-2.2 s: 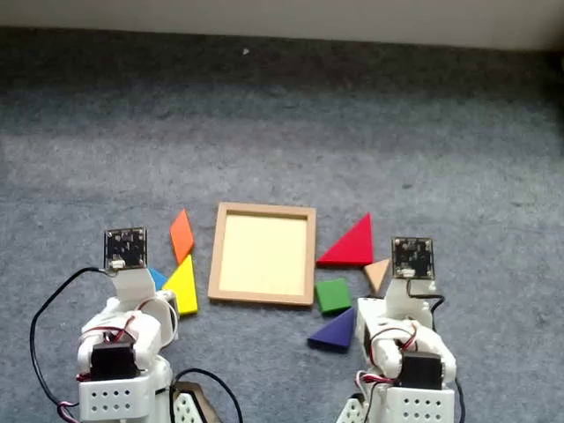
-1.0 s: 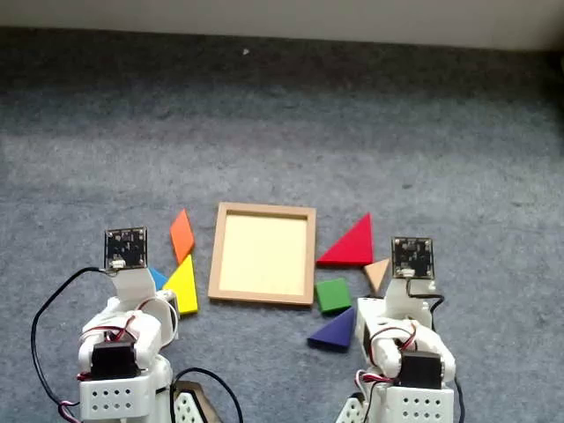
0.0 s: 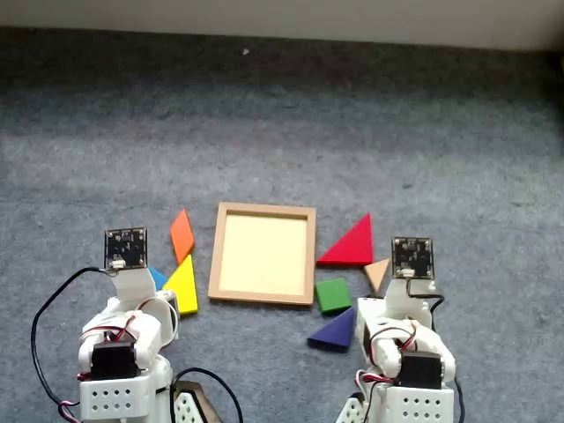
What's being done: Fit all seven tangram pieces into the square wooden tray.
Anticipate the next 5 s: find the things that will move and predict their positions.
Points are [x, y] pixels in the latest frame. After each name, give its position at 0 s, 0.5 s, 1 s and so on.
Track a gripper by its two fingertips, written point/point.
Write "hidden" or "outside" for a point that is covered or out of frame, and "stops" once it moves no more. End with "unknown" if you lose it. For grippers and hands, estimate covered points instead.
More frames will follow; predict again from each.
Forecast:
left gripper: [146, 323]/[155, 323] [139, 311]/[148, 315] [143, 299]/[166, 317] [150, 293]/[185, 321] [161, 295]/[203, 328] [160, 293]/[204, 326] [159, 287]/[199, 318] [161, 284]/[199, 315] [161, 285]/[196, 315] [160, 286]/[196, 316] [156, 286]/[199, 317]

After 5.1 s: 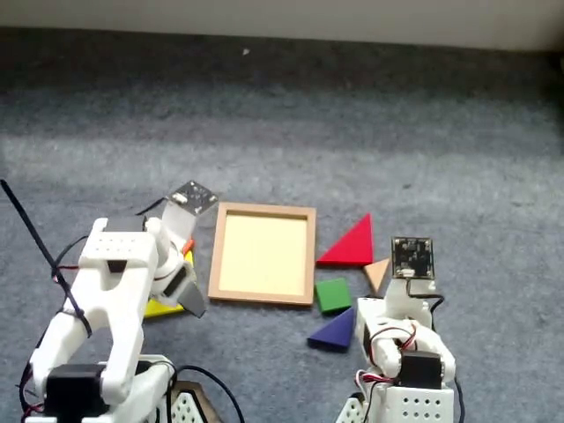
left gripper: [155, 286]/[200, 317] [159, 286]/[199, 316] [160, 285]/[200, 315] [158, 283]/[202, 314] [156, 280]/[204, 314] [160, 280]/[204, 311] [164, 279]/[205, 308] [167, 278]/[205, 305] [166, 279]/[207, 306] stops

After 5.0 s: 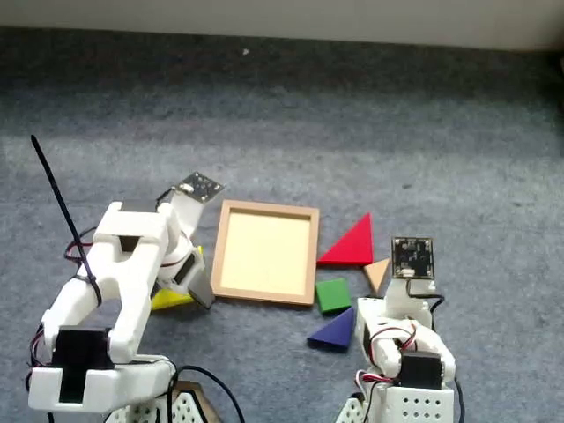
left gripper: [164, 279]/[209, 308] [165, 280]/[206, 308] [166, 281]/[202, 308] [161, 280]/[206, 309] [156, 278]/[211, 310] [165, 276]/[208, 306] [167, 277]/[203, 305] [168, 280]/[206, 311] [169, 284]/[212, 318] [169, 282]/[207, 313] [173, 280]/[196, 305]

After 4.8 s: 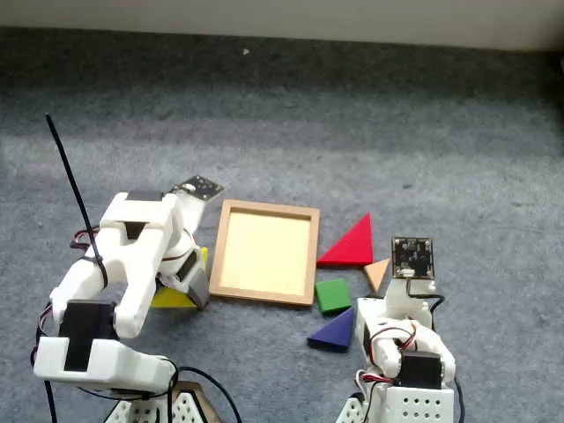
large yellow triangle: [185, 286] [183, 269] [185, 261] [218, 256] [233, 249] [240, 249] [248, 249] [248, 249] [247, 250] [239, 254] [237, 268]
left gripper: [168, 279]/[202, 308] [170, 276]/[190, 298] [173, 271]/[189, 287] [204, 266]/[221, 280] [220, 255]/[240, 267] [216, 250]/[244, 257] [212, 244]/[248, 248] [223, 237]/[262, 245] [232, 233]/[268, 246] [233, 233]/[263, 244] [228, 231]/[269, 238]

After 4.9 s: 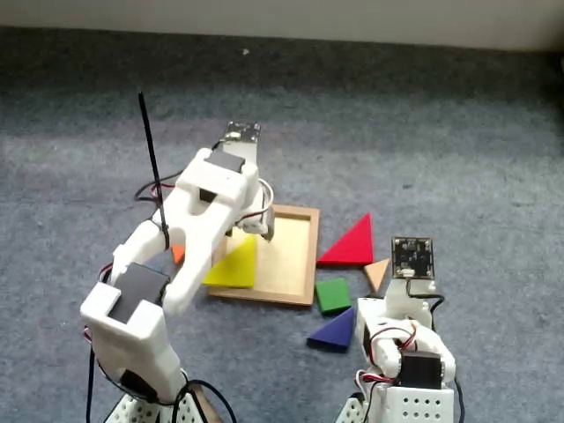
large yellow triangle: [238, 268] [236, 268] [236, 268] [236, 268] [242, 266] [255, 265] [256, 263] [255, 259] [254, 255] stops
left gripper: [229, 234]/[269, 240] [217, 229]/[253, 239] [194, 240]/[215, 250] [179, 267]/[189, 277] [197, 283]/[205, 290] [220, 288]/[228, 295] [244, 282]/[252, 289] [259, 276]/[268, 283] [263, 263]/[283, 276] [258, 249]/[290, 264] [266, 253]/[286, 264]

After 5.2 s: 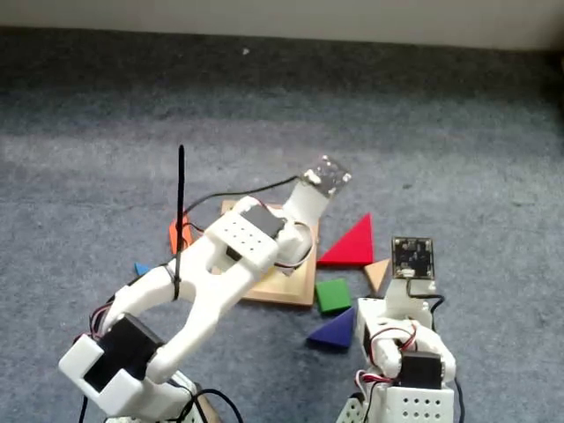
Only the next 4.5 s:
large yellow triangle: [254, 253] [254, 253] [254, 253] [246, 253] [239, 251] stops
left gripper: [274, 260]/[283, 268] [280, 263]/[288, 271] [285, 267]/[293, 275] [267, 254]/[276, 260] [255, 242]/[265, 247] [234, 236]/[245, 241] [184, 245]/[195, 248] [145, 270]/[156, 271] [141, 283]/[151, 284] [139, 284]/[150, 285]
right gripper: [385, 330]/[394, 330] [385, 330]/[394, 330] [385, 330]/[394, 330] [385, 330]/[394, 330] [385, 330]/[394, 330] [385, 330]/[394, 330] [384, 330]/[392, 330] [387, 327]/[396, 328] [393, 321]/[402, 321] [389, 312]/[397, 311]

